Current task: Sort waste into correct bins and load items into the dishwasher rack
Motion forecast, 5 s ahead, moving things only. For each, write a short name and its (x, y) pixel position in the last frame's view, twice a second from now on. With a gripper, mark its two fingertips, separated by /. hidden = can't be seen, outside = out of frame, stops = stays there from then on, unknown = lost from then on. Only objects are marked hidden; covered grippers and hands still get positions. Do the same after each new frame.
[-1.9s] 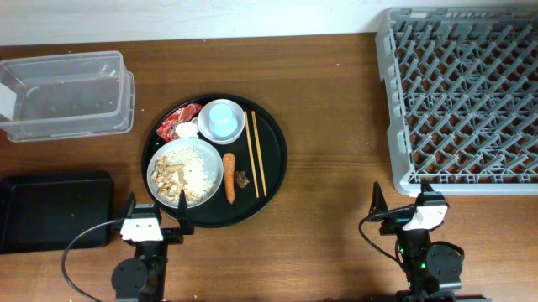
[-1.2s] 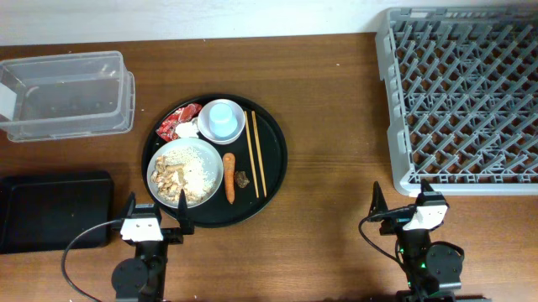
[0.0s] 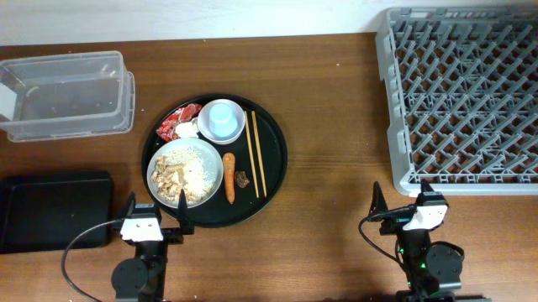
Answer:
robot's left gripper: (135, 193)/(181, 191) (135, 193)/(181, 191) (135, 193)/(181, 191) (135, 193)/(181, 191) (169, 184)/(212, 200) (175, 181)/(215, 195) (188, 162)/(226, 165) (193, 180)/(233, 183) (190, 193)/(220, 193) (206, 186)/(232, 191) (196, 181)/(220, 184)

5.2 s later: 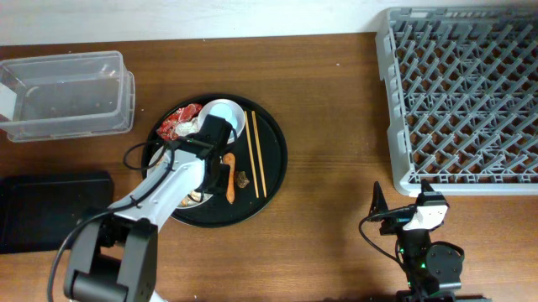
pale grey plate: (185, 173) (185, 173) (185, 173) (185, 173) (185, 173) (185, 173) (185, 173) (182, 174) (176, 177) (168, 174) (148, 160)
rice and food scraps: (182, 174) (182, 174) (182, 174) (182, 174) (182, 174) (182, 174) (182, 174) (179, 177) (173, 180) (164, 176) (145, 162)
orange carrot: (230, 177) (230, 177) (230, 177) (230, 177) (230, 177) (230, 177) (230, 177) (227, 178) (222, 181) stops
brown food lump: (242, 179) (242, 179) (242, 179) (242, 179) (242, 179) (242, 179) (242, 179) (240, 180) (236, 182) stops
round black tray: (214, 160) (214, 160) (214, 160) (214, 160) (214, 160) (214, 160) (214, 160) (212, 162) (206, 165) (203, 167) (202, 168)
small white bowl: (221, 122) (221, 122) (221, 122) (221, 122) (221, 122) (221, 122) (221, 122) (217, 123) (210, 125) (206, 127) (205, 128)
light blue cup: (222, 119) (222, 119) (222, 119) (222, 119) (222, 119) (222, 119) (222, 119) (218, 120) (210, 123) (207, 125) (206, 125)
red wrapper: (177, 122) (177, 122) (177, 122) (177, 122) (177, 122) (177, 122) (177, 122) (174, 123) (167, 126) (164, 130) hidden
crumpled white tissue: (187, 131) (187, 131) (187, 131) (187, 131) (187, 131) (187, 131) (187, 131) (184, 133) (177, 136) (175, 138) hidden
wooden chopstick: (251, 154) (251, 154) (251, 154) (251, 154) (251, 154) (251, 154) (251, 154) (247, 155) (239, 157) stops
wooden chopstick: (259, 154) (259, 154) (259, 154) (259, 154) (259, 154) (259, 154) (259, 154) (256, 154) (250, 155) stops
robot's left gripper: (199, 184)/(220, 187) (205, 185)/(225, 188) (208, 185)/(229, 190) (209, 187)/(227, 191) (208, 184)/(226, 189) (206, 183)/(222, 187) (208, 183)/(223, 187) (217, 186)/(217, 186) (210, 184)/(210, 184) (202, 182)/(202, 182) (196, 165)/(196, 165)

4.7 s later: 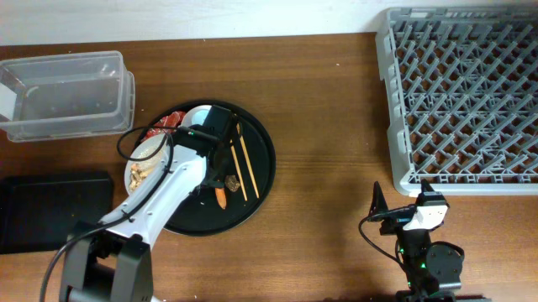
pale grey plate: (162, 169) (139, 154) (79, 163) (54, 186) (44, 182) (44, 181) (47, 181) (52, 180) (78, 184) (109, 189) (144, 184)
rice and food scraps: (159, 172) (135, 156) (77, 168) (57, 204) (52, 217) stops
robot's left gripper: (201, 176)/(201, 176) (180, 155)/(180, 155) (117, 146)/(117, 146) (63, 157)/(63, 157) (39, 155)/(39, 155) (22, 160)/(22, 160) (26, 158)/(26, 158) (33, 159)/(33, 159) (83, 152)/(83, 152) (137, 163)/(137, 163) (191, 159)/(191, 159)

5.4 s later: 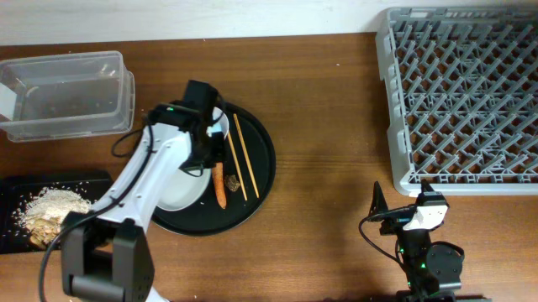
robot's left gripper: (212, 162)/(212, 162) (210, 168)/(214, 168) (206, 164)/(212, 164) (190, 157)/(232, 151) (194, 145)/(235, 139) (191, 127)/(232, 120) (189, 127)/(230, 120) (196, 167)/(235, 162) (216, 195)/(234, 193) stops

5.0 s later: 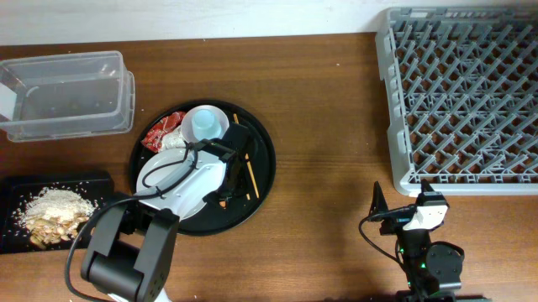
orange carrot: (219, 183) (222, 182) hidden hidden hidden hidden (47, 216) stops
robot's left gripper: (219, 196)/(236, 193) (223, 196)/(235, 194) (222, 195)/(227, 194) (210, 176)/(215, 175) (92, 165)/(95, 160) (57, 213)/(59, 206) (66, 221)/(69, 196) (141, 146)/(156, 125) (220, 176)/(245, 168) (216, 184)/(239, 177) (221, 184)/(243, 176)

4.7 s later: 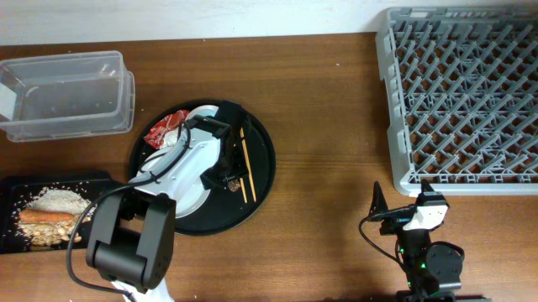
brown food lump: (232, 183) (232, 183) (232, 183) (232, 183) hidden hidden (93, 203) (93, 203) hidden hidden hidden
robot's left gripper: (218, 183)/(240, 176) (223, 185)/(243, 178) (224, 189)/(241, 183) (229, 187)/(237, 184) (195, 149)/(203, 144) (69, 177)/(73, 167) (62, 202)/(69, 187) (78, 138)/(92, 119) (185, 103)/(219, 99) (160, 107)/(198, 97) (143, 117)/(166, 114)

